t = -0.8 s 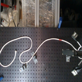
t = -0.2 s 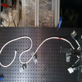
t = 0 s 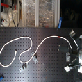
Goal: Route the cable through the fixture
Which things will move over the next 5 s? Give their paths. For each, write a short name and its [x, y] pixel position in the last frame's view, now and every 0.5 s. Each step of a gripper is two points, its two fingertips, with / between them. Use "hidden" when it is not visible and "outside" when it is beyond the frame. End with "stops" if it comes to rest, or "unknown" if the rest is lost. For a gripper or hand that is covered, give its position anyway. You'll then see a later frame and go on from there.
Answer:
white cable with red mark: [33, 48] [32, 48] [32, 48] [31, 48] stops
robot gripper: [73, 52]/[74, 52] [70, 53]/[71, 53] [66, 53]/[68, 54] [63, 54]/[64, 55] [60, 54]/[62, 55] [60, 55]/[61, 56] [60, 56]/[61, 57] [60, 56]/[62, 57] [60, 55]/[62, 56] [61, 55]/[63, 56] [62, 56]/[64, 56]

